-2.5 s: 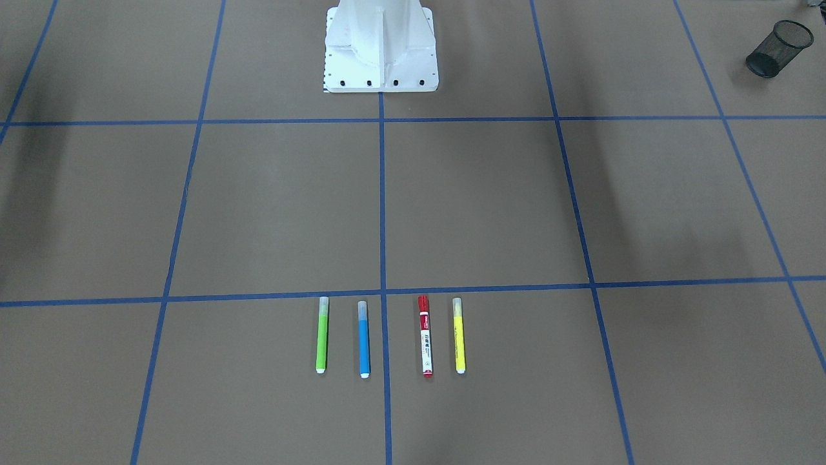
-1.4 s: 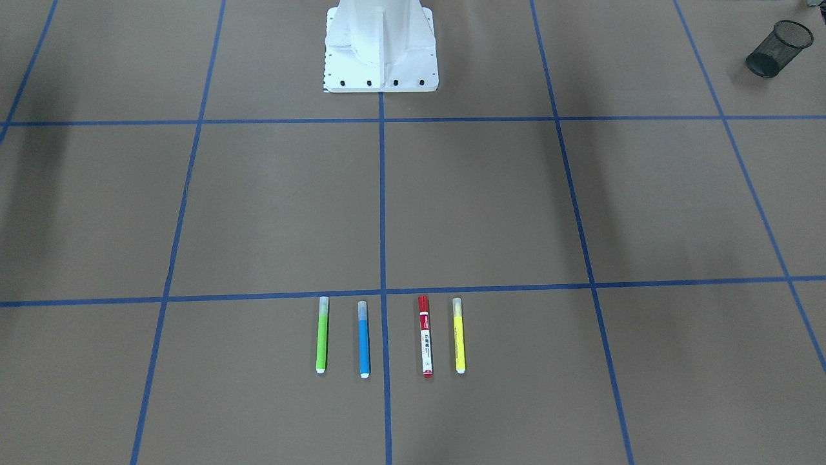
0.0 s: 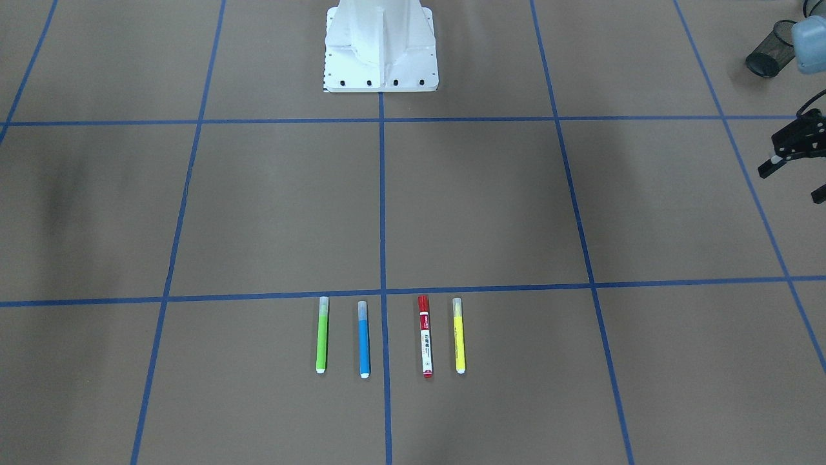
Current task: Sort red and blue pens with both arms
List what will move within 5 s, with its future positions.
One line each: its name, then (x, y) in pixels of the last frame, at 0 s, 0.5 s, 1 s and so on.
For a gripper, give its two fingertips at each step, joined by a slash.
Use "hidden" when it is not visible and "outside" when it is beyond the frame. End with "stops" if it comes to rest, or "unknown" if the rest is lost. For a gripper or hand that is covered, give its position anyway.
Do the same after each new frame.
red and white pen: (425, 336) (425, 336) (425, 336) (425, 336) (425, 336) (425, 336) (425, 336) (423, 336) (422, 337) (421, 329) (422, 310)
right gripper: (763, 174)/(816, 199) (625, 218)/(676, 237) (539, 258)/(589, 275) (459, 298)/(509, 312) (441, 303)/(485, 312) (425, 305)/(463, 311) (409, 308)/(442, 309) (410, 308)/(434, 308) (413, 307)/(428, 307) (415, 297)/(425, 297) (416, 277)/(426, 277)

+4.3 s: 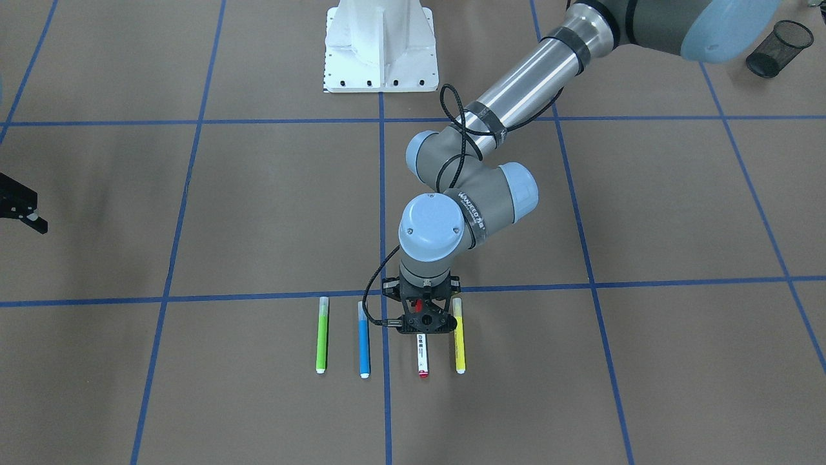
red and white pen: (421, 337) (421, 318) (422, 300) (525, 253) (656, 199) (783, 146) hidden hidden hidden hidden (812, 5)
right gripper: (414, 306)/(425, 306) (415, 286)/(426, 286) (417, 265)/(427, 265) (518, 217)/(530, 217) (646, 161)/(660, 161) (770, 106)/(787, 106) outside outside outside outside outside

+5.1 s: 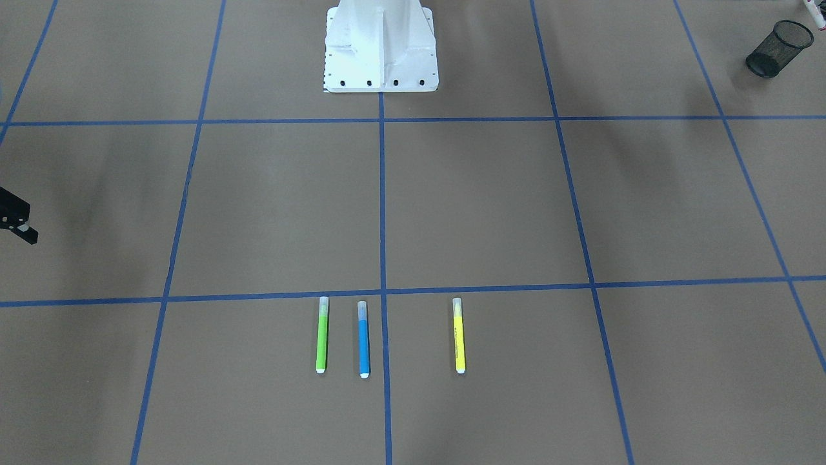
red and white pen: (812, 5) (787, 10) (783, 20) (781, 31) (781, 45) stops
left gripper: (34, 242)/(0, 253) (34, 242)/(0, 253) (34, 242)/(0, 253) (34, 242)/(0, 253) (34, 242)/(0, 253) (34, 242)/(0, 253) (32, 243)/(0, 254) (32, 243)/(0, 254) (87, 255)/(48, 266) (155, 269)/(106, 280) (222, 284)/(165, 294)

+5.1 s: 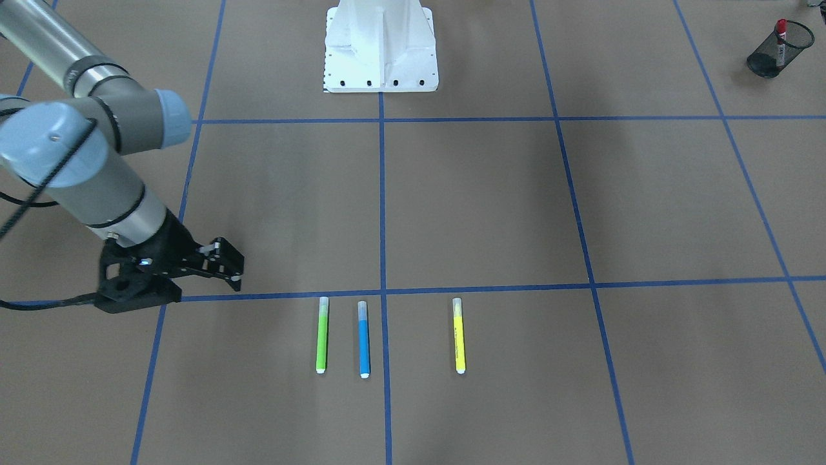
left gripper: (237, 287)/(178, 297) (293, 291)/(236, 299) (348, 296)/(293, 301) (389, 300)/(337, 303) (385, 303)/(339, 305) (381, 305)/(342, 305) (375, 306)/(348, 306) (372, 306)/(352, 306) (369, 306)/(355, 306) (367, 306)/(357, 306) (372, 308)/(362, 308)

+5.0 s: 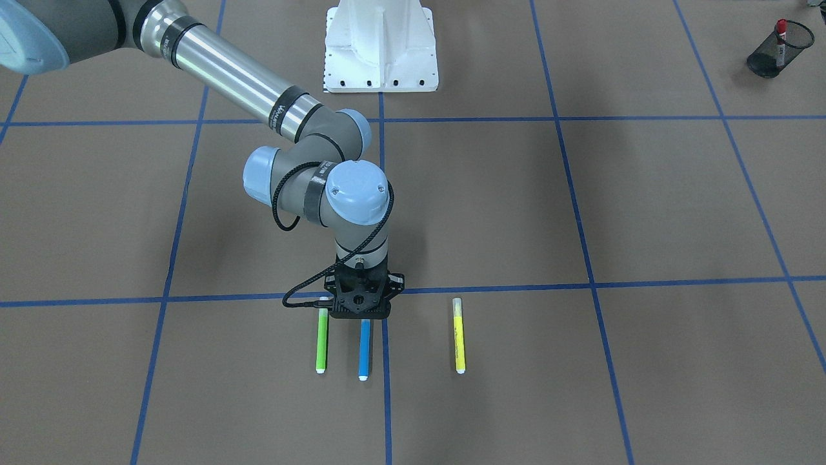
blue pen: (365, 341) (380, 354) (270, 339) (145, 322) (36, 306) hidden hidden hidden hidden hidden hidden
left gripper: (372, 307)/(361, 307) (387, 317)/(377, 317) (278, 300)/(266, 300) (155, 280)/(140, 281) (48, 262)/(31, 264) outside outside outside outside outside outside

